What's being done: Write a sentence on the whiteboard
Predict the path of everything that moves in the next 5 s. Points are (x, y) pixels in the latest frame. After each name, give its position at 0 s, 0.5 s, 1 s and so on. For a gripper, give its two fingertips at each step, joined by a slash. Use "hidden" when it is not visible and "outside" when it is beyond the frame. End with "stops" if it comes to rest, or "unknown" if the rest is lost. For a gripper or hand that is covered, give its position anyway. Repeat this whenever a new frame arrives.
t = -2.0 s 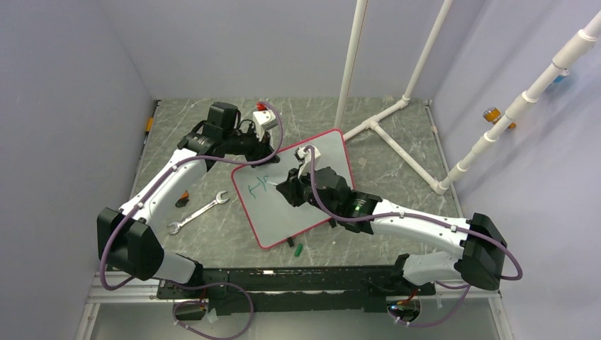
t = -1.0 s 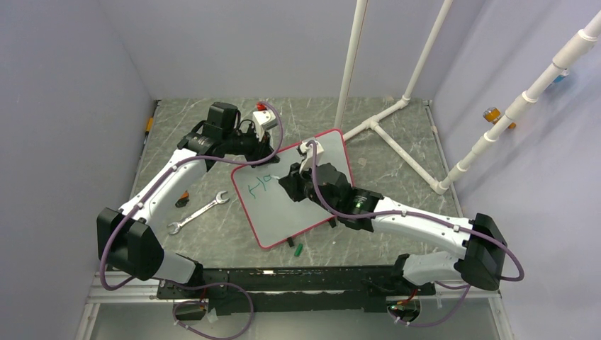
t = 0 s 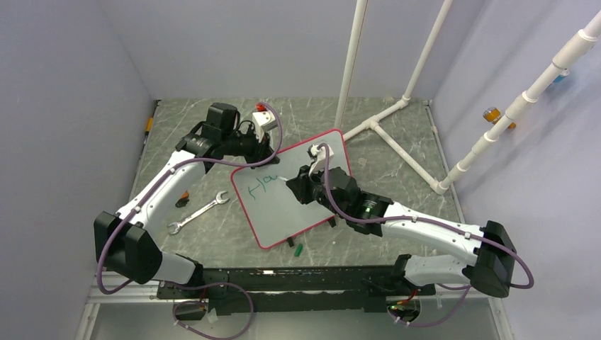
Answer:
white marker pen: (287, 181) (288, 173) (289, 177) (292, 186) (292, 183) (288, 175) (289, 172) (294, 172) (296, 171) stops
robot's right gripper: (288, 181)/(291, 180) (289, 172)/(291, 171) (289, 175)/(292, 174) (293, 187)/(295, 186) (293, 184)/(296, 183) (287, 171)/(290, 170) (292, 167)/(295, 166) (294, 171)/(296, 171) (287, 178)/(290, 178) (296, 173)/(299, 172) (301, 171)/(304, 170)

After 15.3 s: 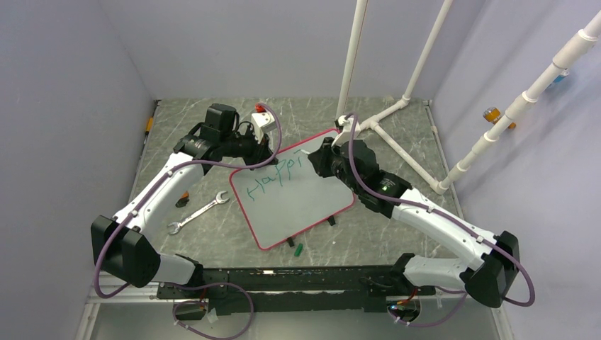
white marker pen: (310, 155) (316, 157) (313, 160) (314, 166) (314, 166) (315, 161) (318, 161) (321, 166) (322, 162) (326, 158) (326, 160)
robot's right gripper: (310, 155)/(313, 155) (318, 157)/(320, 157) (314, 161)/(316, 161) (315, 167)/(318, 167) (315, 165)/(317, 165) (316, 158)/(319, 158) (320, 162)/(322, 162) (324, 167)/(327, 166) (323, 162)/(326, 161) (327, 158)/(329, 158) (321, 156)/(324, 156)

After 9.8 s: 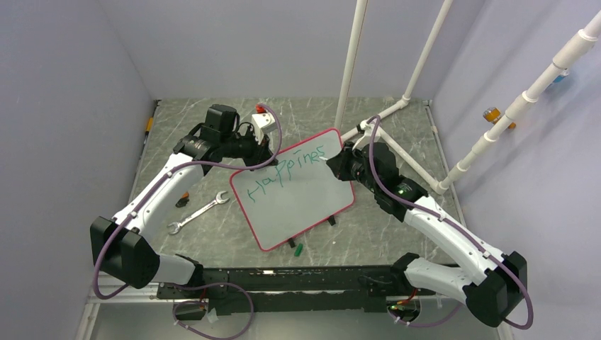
white marker pen: (328, 162) (335, 152) (338, 148) (338, 147) (336, 148) (335, 151) (335, 156) (336, 160) (330, 171) (319, 187) (311, 198)
robot's right gripper: (329, 161)/(331, 161) (339, 150)/(341, 150) (340, 146)/(343, 147) (340, 147)/(342, 147) (336, 149)/(339, 149) (335, 152)/(338, 152) (340, 157)/(342, 157) (338, 162)/(340, 163) (342, 160)/(345, 160) (334, 174)/(337, 174) (305, 204)/(307, 203)

